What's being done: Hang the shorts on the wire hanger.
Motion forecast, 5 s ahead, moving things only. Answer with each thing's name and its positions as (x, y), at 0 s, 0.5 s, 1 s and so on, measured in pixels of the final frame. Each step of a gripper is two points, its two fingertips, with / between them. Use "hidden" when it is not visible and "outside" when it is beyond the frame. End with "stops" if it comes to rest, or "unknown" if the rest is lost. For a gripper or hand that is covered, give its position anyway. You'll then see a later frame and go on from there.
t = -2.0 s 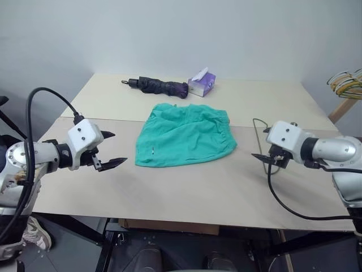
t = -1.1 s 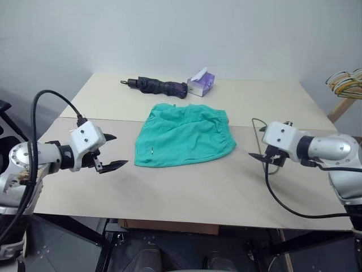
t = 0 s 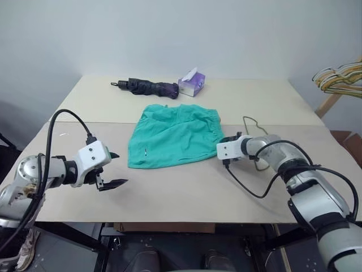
teal shorts: (175, 136) (175, 137) (175, 138) (172, 142) (164, 157) (165, 130) (171, 66) (166, 153) (166, 163) (162, 167) (162, 167)
left gripper: (120, 156)/(128, 180) (127, 158)/(134, 176) (136, 159)/(141, 172) (135, 170)/(136, 172) (117, 184)/(118, 186) (121, 117)/(121, 120) (104, 55)/(105, 57) (114, 190)/(115, 193) (120, 195)/(119, 205) (139, 156)/(142, 181) (151, 148)/(156, 172)
right gripper: (219, 142)/(218, 152) (217, 149)/(217, 153) (215, 153)/(215, 156) (215, 160)/(214, 163) (214, 174)/(214, 176) (216, 121)/(215, 124) (238, 57)/(237, 59) (214, 178)/(214, 182) (226, 176)/(226, 185) (244, 129)/(230, 144) (246, 135)/(234, 149)

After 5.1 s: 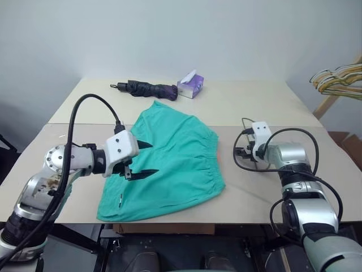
green wire hanger: (260, 144) (262, 144) (257, 144) (253, 143) (234, 101) (195, 81) (186, 89) (183, 88) (170, 81) (152, 61) (157, 64)
left gripper: (153, 146)/(159, 170) (155, 144)/(160, 168) (160, 142)/(166, 166) (158, 138)/(166, 163) (179, 108)/(194, 111) (185, 91)/(188, 92) (181, 85)/(183, 85) (177, 88)/(180, 89) (161, 81)/(164, 82) (130, 62)/(134, 63) (138, 66)/(141, 67)
right gripper: (246, 136)/(235, 150) (252, 140)/(240, 148) (247, 150)/(243, 153) (244, 150)/(241, 152) (233, 124)/(231, 126) (207, 119)/(205, 122) (201, 126)/(199, 128) (206, 124)/(200, 131) (214, 124)/(204, 141) (194, 141)/(194, 152) (187, 140)/(188, 151)

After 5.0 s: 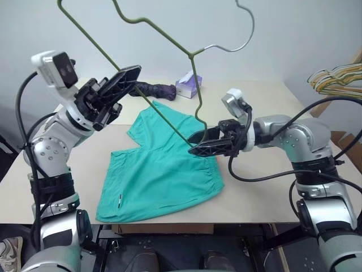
teal shorts: (162, 167) (162, 167) (162, 167) (162, 167) (162, 167) (162, 167) (162, 167) (161, 167) (168, 160) (173, 154) (162, 157)
green wire hanger: (157, 64) (154, 72) (182, 42) (238, 131) (253, 161) (242, 162) (231, 157) (219, 152) (222, 136) (220, 121) (186, 115)
left gripper: (138, 66)/(141, 67) (137, 69)/(141, 70) (157, 104)/(164, 117) (152, 140)/(162, 157) (157, 143)/(166, 162) (157, 145)/(167, 163) (158, 147)/(168, 165) (159, 148)/(169, 167) (160, 146)/(171, 165) (156, 135)/(167, 155) (132, 104)/(142, 129)
right gripper: (187, 140)/(188, 151) (186, 143)/(186, 146) (191, 120)/(189, 122) (243, 172)/(242, 174) (261, 195)/(261, 197) (254, 195)/(253, 197) (247, 190)/(247, 192) (241, 184)/(240, 186) (237, 168)/(237, 171) (235, 155)/(234, 158) (213, 145)/(212, 147)

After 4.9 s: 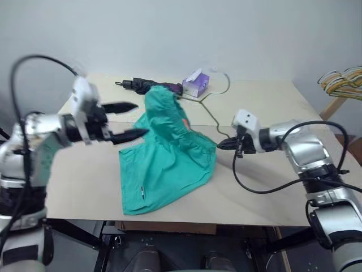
teal shorts: (164, 156) (153, 162) (149, 163) (147, 164) (146, 165) (144, 164) (143, 163) (148, 162) (152, 161) (156, 159) (161, 156)
green wire hanger: (192, 113) (161, 126) (158, 129) (156, 131) (152, 130) (151, 119) (152, 118) (150, 122) (150, 127) (151, 128) (156, 127)
left gripper: (138, 106)/(149, 131) (110, 95)/(115, 122) (121, 113)/(124, 127) (130, 128)/(131, 131) (125, 129)/(127, 132) (125, 122)/(127, 125) (126, 120)/(127, 122) (123, 125)/(124, 127) (122, 129)/(124, 132) (122, 131)/(124, 133) (128, 129)/(130, 132)
right gripper: (218, 144)/(217, 147) (193, 146)/(193, 148) (192, 149)/(191, 151) (191, 151)/(190, 153) (193, 131)/(190, 148) (217, 141)/(207, 158) (187, 151)/(179, 160) (194, 148)/(190, 153) (202, 146)/(201, 148) (205, 138)/(204, 140) (203, 129)/(202, 131)

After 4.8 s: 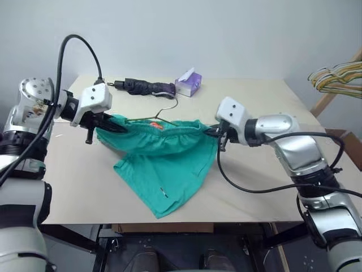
teal shorts: (159, 157) (162, 156) (165, 155) (165, 155) (165, 156) (165, 154) (183, 148) (234, 141) (296, 141) (318, 142) (322, 148)
green wire hanger: (154, 127) (158, 127) (162, 126) (161, 125) (160, 124) (165, 123) (199, 113) (273, 112) (346, 117) hidden hidden
left gripper: (126, 129)/(128, 131) (131, 130)/(132, 132) (135, 130)/(136, 132) (134, 128)/(136, 130) (134, 127)/(136, 129) (132, 112)/(134, 128) (129, 97)/(134, 122) (140, 95)/(150, 119) (151, 93)/(162, 117) (159, 94)/(169, 120) (163, 94)/(172, 121)
right gripper: (205, 130)/(204, 132) (201, 128)/(200, 130) (196, 126)/(194, 130) (194, 127)/(192, 131) (193, 128)/(191, 133) (198, 130)/(196, 135) (225, 129)/(223, 133) (273, 130)/(272, 133) (333, 119)/(331, 122) outside outside

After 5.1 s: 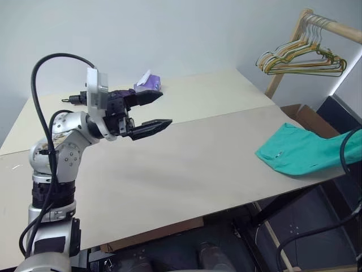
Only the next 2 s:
teal shorts: (322, 150) (325, 152) (325, 155) (326, 158) (331, 164)
left gripper: (163, 94)/(173, 121) (163, 94)/(173, 121) (166, 94)/(175, 121) (158, 100)/(168, 124) (146, 107)/(158, 129)
right gripper: outside outside outside (330, 61)/(295, 76) (305, 79)/(274, 92)

